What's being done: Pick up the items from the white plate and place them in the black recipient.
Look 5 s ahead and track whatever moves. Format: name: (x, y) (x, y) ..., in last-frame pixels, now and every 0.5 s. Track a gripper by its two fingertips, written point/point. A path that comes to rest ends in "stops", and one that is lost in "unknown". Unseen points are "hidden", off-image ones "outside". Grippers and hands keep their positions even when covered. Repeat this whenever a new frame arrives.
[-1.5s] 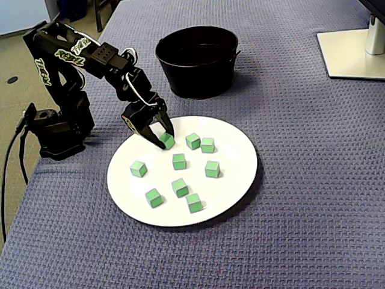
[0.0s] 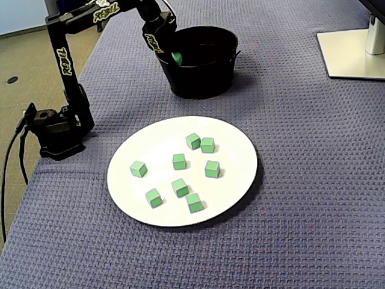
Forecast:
green cube: (176, 58) (184, 61) (193, 63) (197, 64) stops
green cube: (138, 169) (138, 169) (138, 169) (138, 169) (138, 171) (143, 151) (169, 57) (192, 6) hidden hidden hidden
gripper: (175, 65)/(177, 63) (183, 57)/(192, 44) (136, 118)/(152, 106) (131, 170)/(145, 159) (132, 184)/(141, 176) (139, 177)/(140, 176) (167, 38)/(169, 36) (201, 42)/(202, 41) (198, 73)/(201, 70) (188, 36)/(194, 23) (154, 87)/(177, 72)

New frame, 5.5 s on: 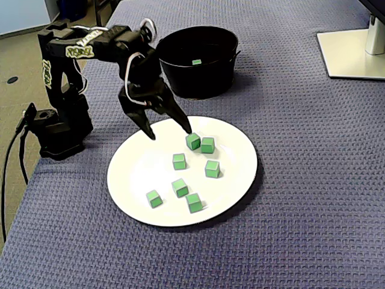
green cube: (179, 161) (179, 161) (176, 149) (170, 82) (164, 16) (179, 41) hidden hidden hidden hidden hidden
green cube: (193, 141) (193, 141) (193, 141) (193, 141) (193, 141) (193, 141) (193, 141) (193, 141) (193, 141) (193, 141) (189, 121)
gripper: (154, 140)/(178, 142) (163, 163)/(182, 164) (168, 167)/(171, 168) (157, 119)/(159, 118) (160, 7)/(161, 5) (184, 49)/(185, 48) (181, 46)/(189, 35) (160, 75)/(183, 64) (167, 133)/(191, 126) (175, 149)/(197, 142) (181, 148)/(194, 144)

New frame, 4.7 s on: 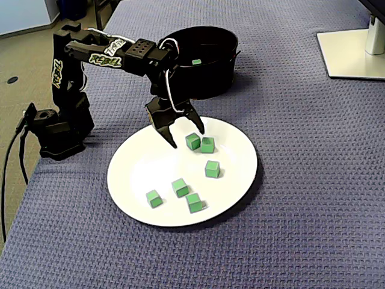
green cube: (193, 141) (185, 107) (178, 72) (170, 37) (179, 25) hidden hidden hidden hidden hidden hidden
gripper: (177, 151)/(196, 145) (183, 149)/(195, 145) (185, 148)/(187, 148) (168, 41)/(170, 39) (183, 28)/(184, 26) (184, 55)/(189, 48) (180, 29)/(196, 13) (174, 97)/(198, 95) (185, 135)/(207, 139) (192, 149)/(209, 152) (195, 145)/(203, 146)

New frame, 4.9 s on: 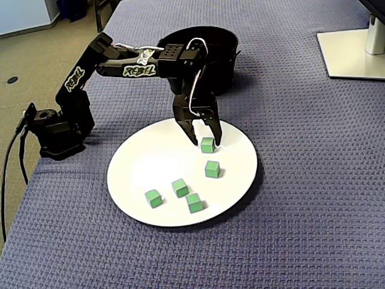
green cube: (208, 145) (205, 146) (199, 131) (185, 58) (178, 25) (190, 56) (205, 67) stops
gripper: (195, 145)/(204, 147) (195, 145)/(200, 145) (191, 145)/(193, 146) (178, 48)/(180, 46) (178, 33)/(179, 31) (184, 59)/(186, 54) (157, 54)/(161, 43) (124, 125)/(131, 113) (142, 178)/(150, 165) (152, 206)/(159, 192) (158, 218)/(164, 206)

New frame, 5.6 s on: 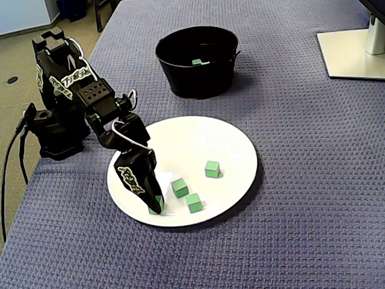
green cube: (156, 205) (143, 166) (168, 103) (194, 40) (197, 58) (200, 65) stops
green cube: (180, 188) (180, 188) (180, 188) (180, 188) (180, 188) (180, 188) (180, 188) (180, 188) (176, 189) (169, 178) (160, 95)
gripper: (159, 218)/(160, 216) (142, 181)/(144, 179) (165, 51)/(167, 49) (197, 49)/(198, 47) (191, 54)/(204, 39) (172, 82)/(199, 63) (154, 166)/(183, 159) (161, 194)/(185, 190) (165, 202)/(179, 200) (165, 200)/(168, 200) (153, 106)/(155, 105)

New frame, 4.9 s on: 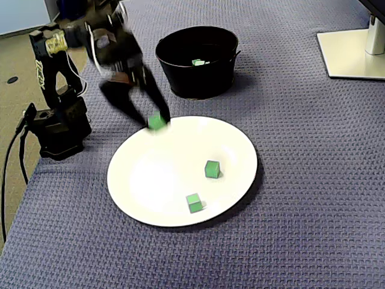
green cube: (157, 122) (172, 15) (186, 25) hidden hidden hidden hidden hidden hidden hidden hidden
green cube: (212, 169) (212, 169) (212, 169) (212, 169) (212, 169) (212, 169) (212, 169) (212, 169) (213, 169) (212, 160) (205, 132)
gripper: (154, 139)/(156, 138) (175, 14)/(177, 12) (189, 46)/(189, 45) (184, 60)/(187, 52) (181, 83)/(190, 72) (188, 147)/(200, 135) (204, 170)/(214, 157) (209, 180)/(219, 168) (213, 180)/(220, 171) (216, 177)/(217, 176) (203, 115)/(205, 113)

